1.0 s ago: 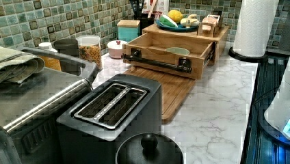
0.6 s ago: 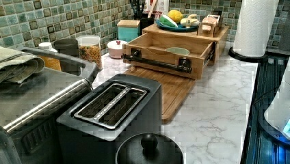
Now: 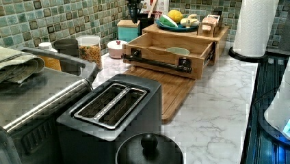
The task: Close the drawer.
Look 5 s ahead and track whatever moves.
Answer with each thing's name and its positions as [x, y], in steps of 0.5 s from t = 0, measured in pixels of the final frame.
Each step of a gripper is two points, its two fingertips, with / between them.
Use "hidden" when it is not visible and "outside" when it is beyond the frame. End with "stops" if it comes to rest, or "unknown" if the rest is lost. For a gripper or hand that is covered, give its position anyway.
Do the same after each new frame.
wooden drawer with black handle: [170, 53] [170, 53] [170, 53] [170, 53] [170, 53] [170, 53] [170, 53] [171, 53] [174, 49] [179, 45] [184, 41]
black robot gripper: [134, 23]/[136, 23] [131, 32]/[133, 32] [133, 44]/[136, 44] [138, 62]/[140, 62] [142, 73]/[145, 72] [146, 74]/[149, 73] [145, 76]/[147, 75] [147, 74]/[150, 73] [155, 69]/[157, 68] [162, 60]/[165, 60] [169, 52]/[172, 52]

